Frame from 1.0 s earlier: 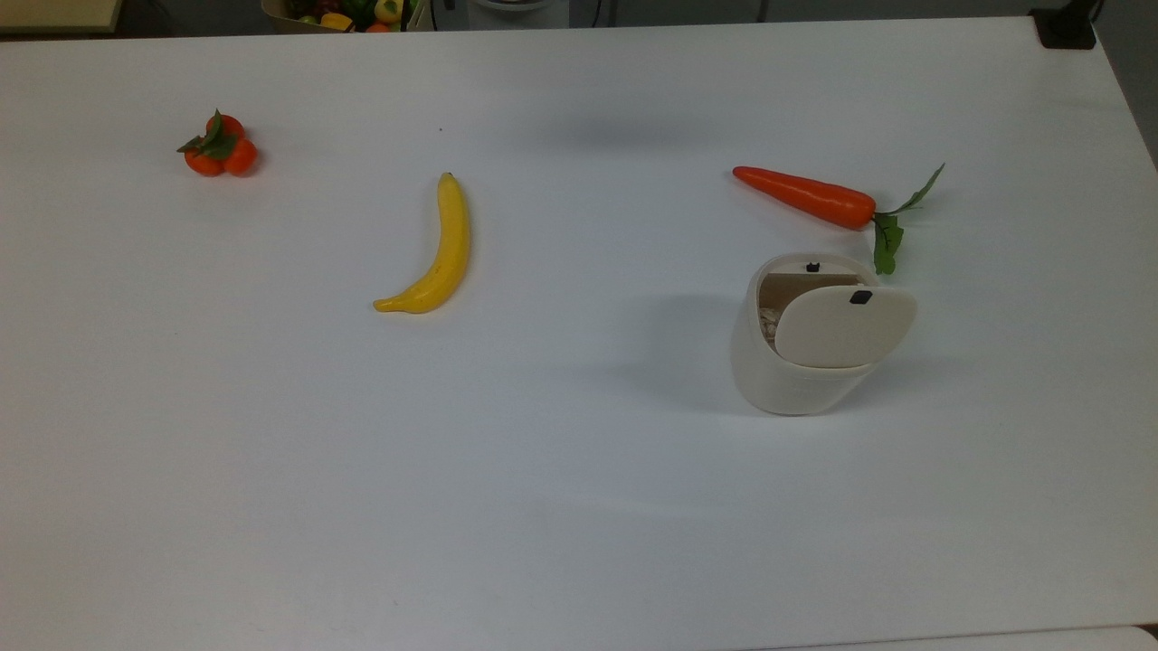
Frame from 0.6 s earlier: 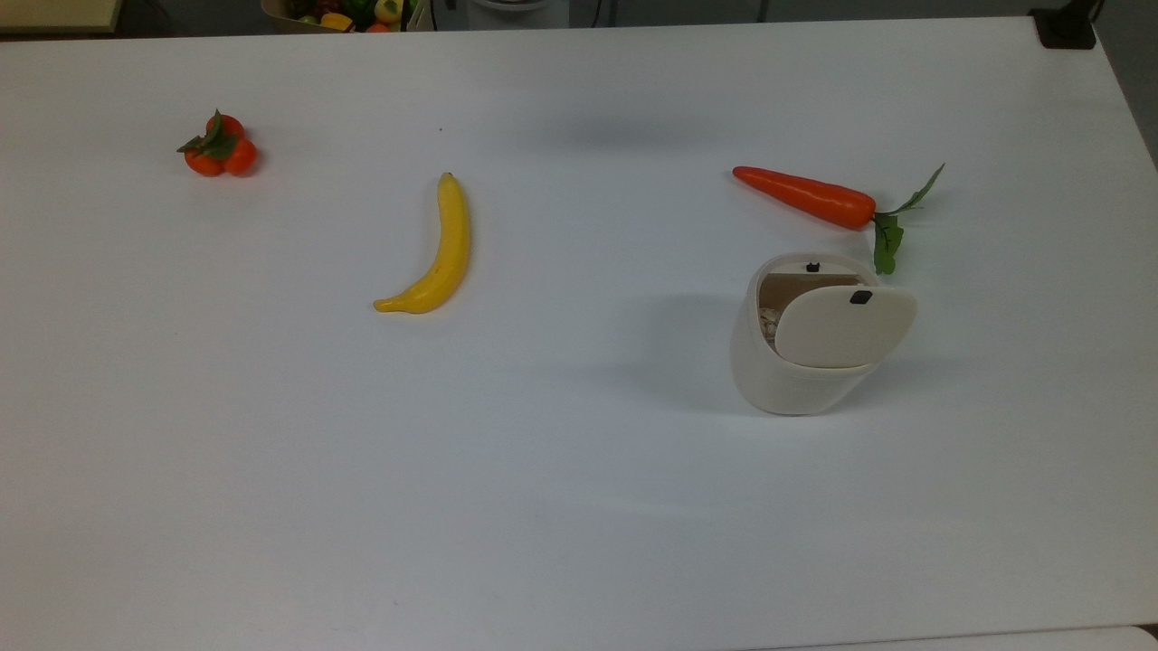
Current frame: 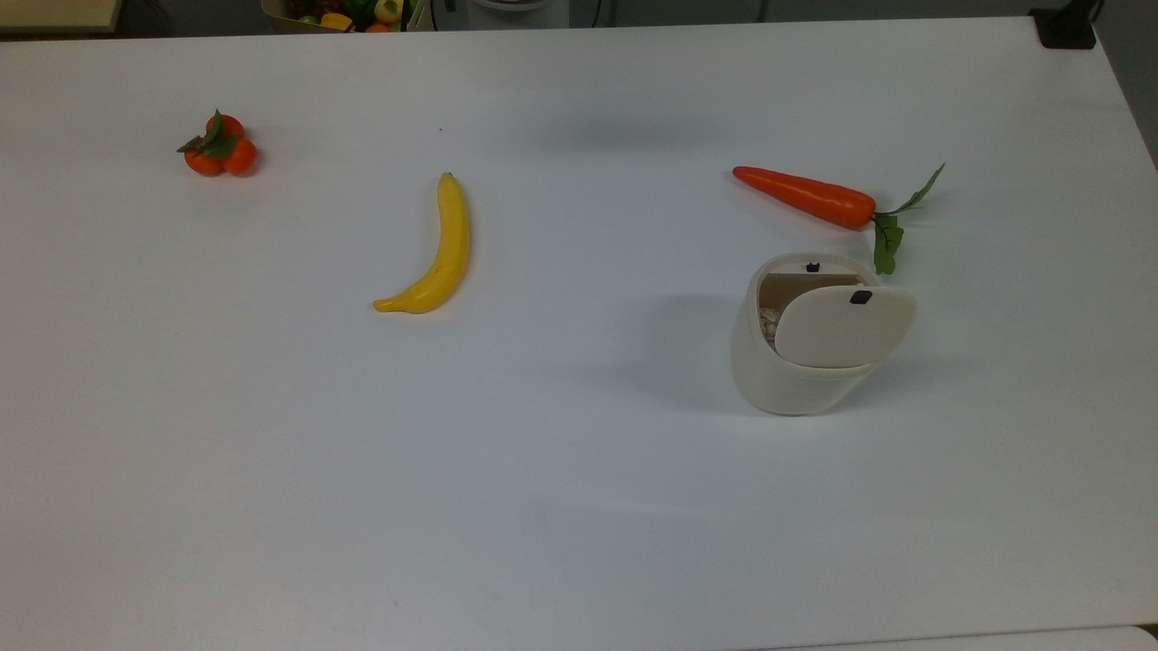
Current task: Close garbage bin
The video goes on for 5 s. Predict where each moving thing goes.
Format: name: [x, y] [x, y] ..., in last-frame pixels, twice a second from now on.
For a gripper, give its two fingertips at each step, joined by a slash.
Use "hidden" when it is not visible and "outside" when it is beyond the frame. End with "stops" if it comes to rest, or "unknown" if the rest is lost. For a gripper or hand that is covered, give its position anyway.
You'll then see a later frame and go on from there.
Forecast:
gripper: [455, 7]/outside [487, 37]/[531, 31] [509, 42]/[510, 42] [552, 86]/[553, 86] [605, 136]/[606, 136] [725, 203]/[726, 202] [789, 259]/[791, 258] [818, 300]/[819, 300] [829, 318]/[830, 318] [861, 307]/[862, 306] [854, 296]/[855, 295]

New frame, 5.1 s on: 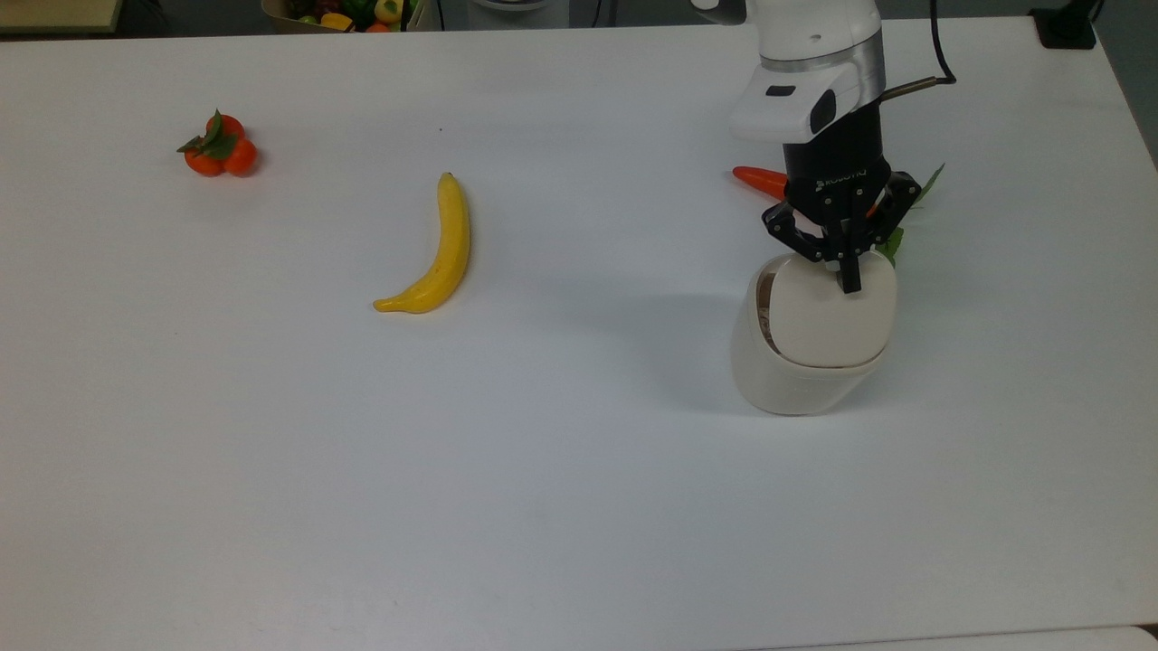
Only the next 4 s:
gripper: [851, 291]/[852, 290] [833, 286]/[834, 286] [830, 281]/[831, 280] [829, 280]/[829, 280] [826, 266]/[827, 266] [755, 198]/[758, 198] [613, 79]/[689, 75] [487, 18]/[587, 25] [450, 22]/[554, 17]

